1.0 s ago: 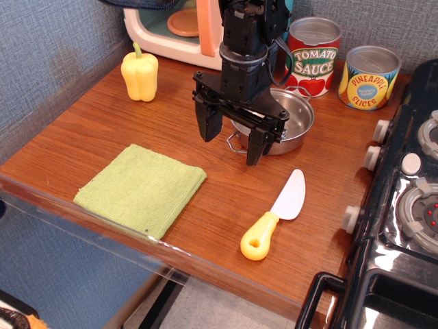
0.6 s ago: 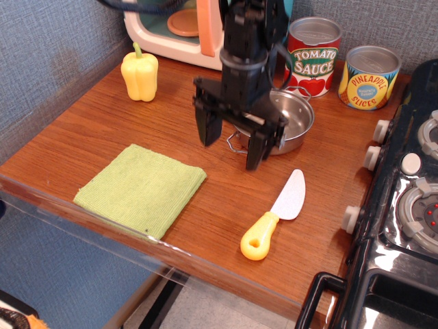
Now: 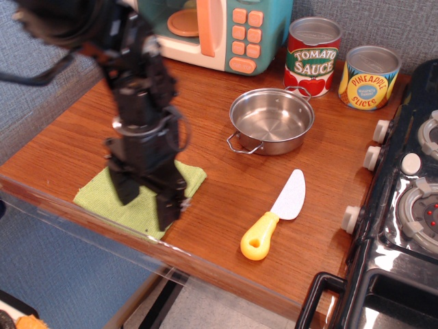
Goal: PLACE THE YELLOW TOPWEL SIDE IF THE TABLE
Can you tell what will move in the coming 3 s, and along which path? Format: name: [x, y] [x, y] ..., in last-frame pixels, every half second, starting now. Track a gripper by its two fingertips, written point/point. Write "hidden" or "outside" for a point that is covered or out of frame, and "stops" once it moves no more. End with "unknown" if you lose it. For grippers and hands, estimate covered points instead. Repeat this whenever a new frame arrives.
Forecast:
yellow-green towel: [140, 191] [139, 189] [141, 185] [142, 180] [125, 167] [104, 150] [91, 141]
black robot gripper: [127, 203]/[165, 229] [108, 201]/[145, 228] [108, 190]/[143, 216] [109, 180]/[141, 204] [92, 167]/[125, 188] [71, 154]/[106, 170] [58, 146]/[94, 160]

